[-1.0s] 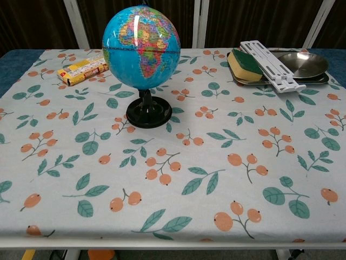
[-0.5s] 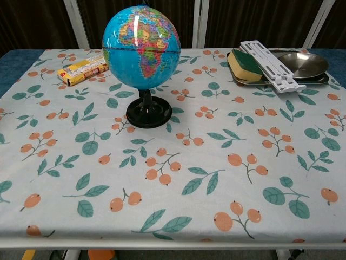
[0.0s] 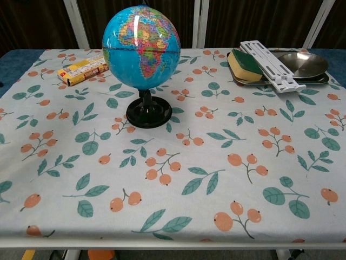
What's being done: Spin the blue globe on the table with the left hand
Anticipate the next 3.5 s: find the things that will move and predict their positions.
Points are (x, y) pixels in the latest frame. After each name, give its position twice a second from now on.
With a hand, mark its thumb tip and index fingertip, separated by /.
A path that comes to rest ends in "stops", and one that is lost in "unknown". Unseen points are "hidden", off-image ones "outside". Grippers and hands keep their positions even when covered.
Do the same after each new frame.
left robot hand: (3, 84)/(32, 0) (74, 91)/(113, 14) (96, 98)/(136, 25) (94, 97)/(131, 27) (66, 82)/(97, 11) (98, 91)/(135, 19) (95, 94)/(131, 24) outside

